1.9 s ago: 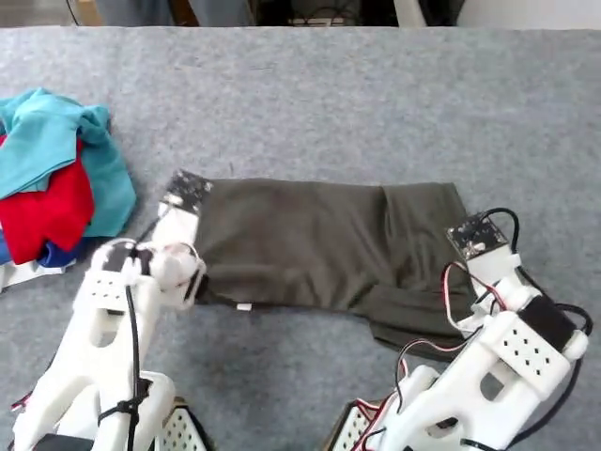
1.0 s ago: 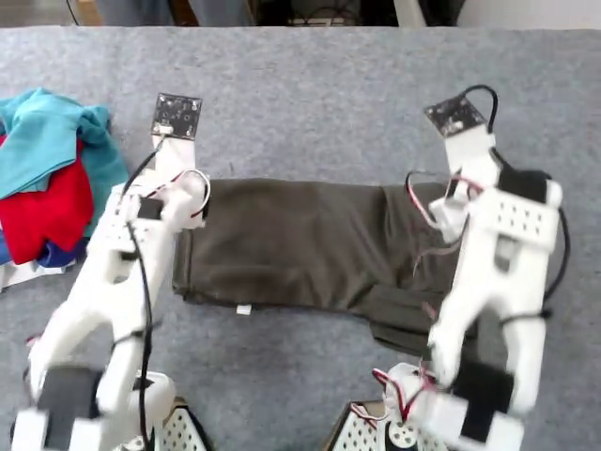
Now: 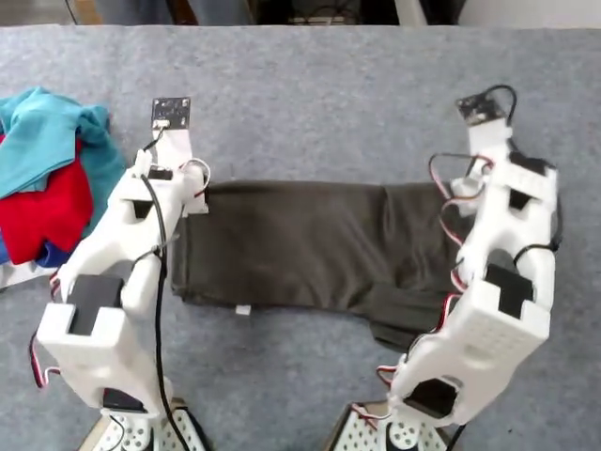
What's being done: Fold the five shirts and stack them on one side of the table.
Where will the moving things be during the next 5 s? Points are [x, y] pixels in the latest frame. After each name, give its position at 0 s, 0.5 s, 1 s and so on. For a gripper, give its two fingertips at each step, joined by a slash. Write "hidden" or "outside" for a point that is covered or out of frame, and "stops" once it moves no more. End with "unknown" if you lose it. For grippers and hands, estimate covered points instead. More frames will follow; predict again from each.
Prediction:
left gripper: [191, 206]/[183, 206] [200, 203]/[184, 202] [203, 206]/[188, 205] [204, 204]/[192, 203] [207, 219]/[189, 217] [204, 245]/[181, 241] [198, 247]/[178, 243] stops
right gripper: [462, 208]/[476, 203] [457, 192]/[473, 186] [445, 190]/[458, 185] [470, 185]/[482, 181] [463, 206]/[479, 200] [439, 252]/[456, 242] [432, 291]/[448, 282] [432, 306]/[448, 298] [440, 281]/[456, 272] [433, 311]/[449, 302] [442, 297]/[453, 290]

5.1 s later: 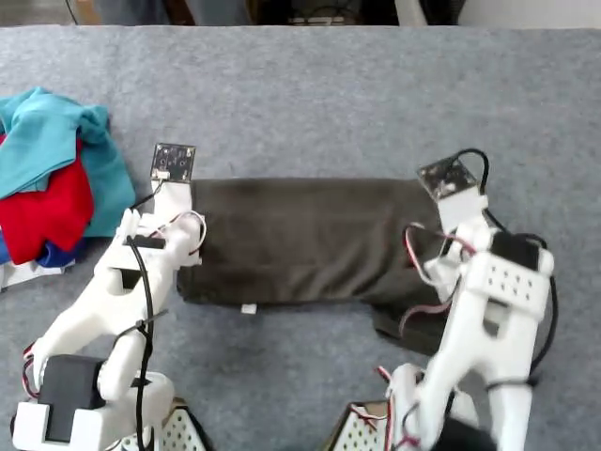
dark olive shirt: [344, 250] [344, 250] [344, 250] [344, 250] [344, 250] [344, 250] [344, 250] [344, 250] [343, 243] [344, 238] [345, 237]
left gripper: [198, 247]/[178, 243] [198, 247]/[178, 243] [198, 247]/[178, 243] [198, 247]/[178, 243] [198, 247]/[178, 243] [198, 247]/[178, 243] [198, 247]/[178, 243] [208, 231]/[189, 227] [210, 206]/[198, 203] [205, 201]/[195, 199] [204, 210]/[187, 207]
right gripper: [444, 292]/[454, 286] [439, 296]/[455, 287] [437, 343]/[450, 334] [440, 317]/[454, 308] [437, 298]/[453, 288] [430, 319]/[443, 311] [430, 321]/[443, 312] [438, 254]/[453, 244] [447, 198]/[458, 191] [460, 183]/[470, 177] [477, 181]/[492, 172]

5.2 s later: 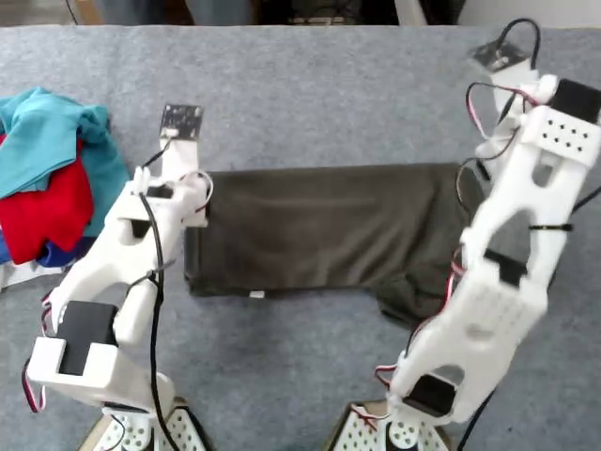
left gripper: [203, 213]/[184, 210] [202, 219]/[183, 216] [202, 223]/[183, 220] [200, 223]/[182, 220] [200, 223]/[181, 220] [200, 223]/[181, 220] [200, 218]/[183, 216] [199, 210]/[186, 208] [198, 202]/[189, 201] [195, 196]/[180, 195] [198, 227]/[178, 223]
right gripper: [484, 179]/[501, 170] [443, 238]/[461, 228] [419, 281]/[435, 271] [422, 309]/[434, 301] [424, 296]/[438, 288] [428, 294]/[443, 285] [438, 278]/[451, 270] [452, 236]/[463, 230] [467, 194]/[475, 190] [481, 169]/[495, 165] [514, 167]/[530, 163]

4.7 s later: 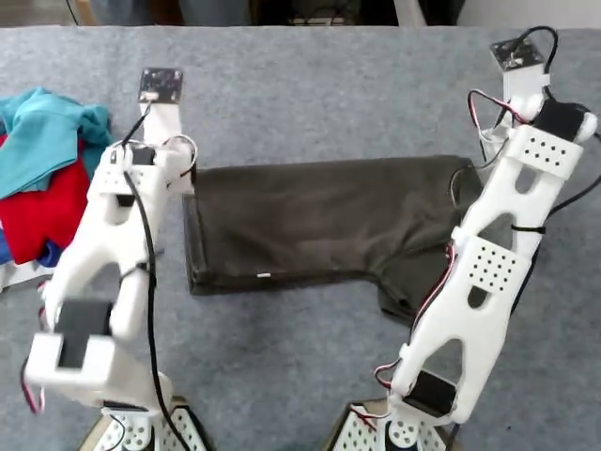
left gripper: [193, 195]/[173, 194] [202, 248]/[182, 242] [210, 274]/[191, 267] stops
right gripper: [487, 163]/[504, 159] [532, 170]/[547, 166] [497, 219]/[516, 214] [501, 246]/[510, 242] [506, 246]/[524, 241] [472, 285]/[493, 280] [472, 289]/[489, 282] [471, 293]/[484, 284] [465, 306]/[476, 297] [462, 316]/[472, 305] [461, 322]/[472, 306]

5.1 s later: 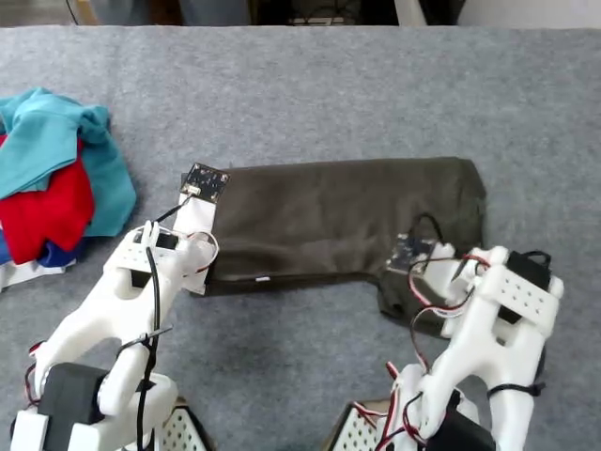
dark olive shirt: [346, 231] [346, 231] [341, 227] [335, 223] [331, 220] [328, 218] [328, 218] [328, 218] [328, 218] [319, 221] [308, 225]
left gripper: [206, 274]/[186, 267] [206, 274]/[186, 267] [206, 274]/[186, 267] [206, 274]/[186, 267] [206, 274]/[186, 267] [204, 273]/[184, 266] [200, 271]/[180, 265] [206, 245]/[172, 247] [216, 240]/[170, 247] [200, 242]/[170, 246] [177, 238]/[168, 239]
right gripper: [461, 323]/[472, 306] [454, 322]/[460, 314] [454, 285]/[460, 277] [454, 248]/[459, 240] [444, 212]/[449, 204] [430, 184]/[440, 175] [451, 191]/[470, 180] [471, 231]/[490, 220] [479, 252]/[498, 241] [491, 246]/[509, 237] [504, 239]/[523, 232]

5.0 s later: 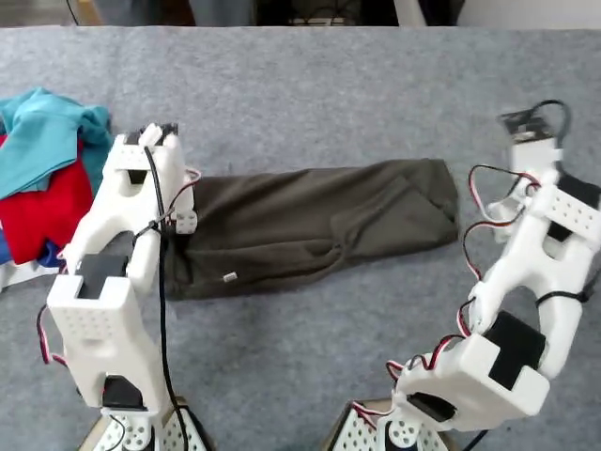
dark olive shirt: [308, 225] [338, 218] [371, 213] [382, 209] stops
left gripper: [177, 238]/[168, 239] [267, 218]/[259, 216] [367, 210]/[359, 206] [405, 205]/[397, 200] [412, 203]/[399, 196] [352, 148]/[329, 142] [288, 149]/[264, 145] [238, 179]/[214, 176] [235, 206]/[213, 202] [232, 232]/[212, 228] [231, 236]/[210, 232]
right gripper: [504, 239]/[523, 232] outside outside outside outside [578, 231]/[595, 225] [491, 213]/[509, 205] [383, 190]/[401, 180] [402, 171]/[419, 164] [422, 153]/[437, 147] [391, 156]/[408, 148]

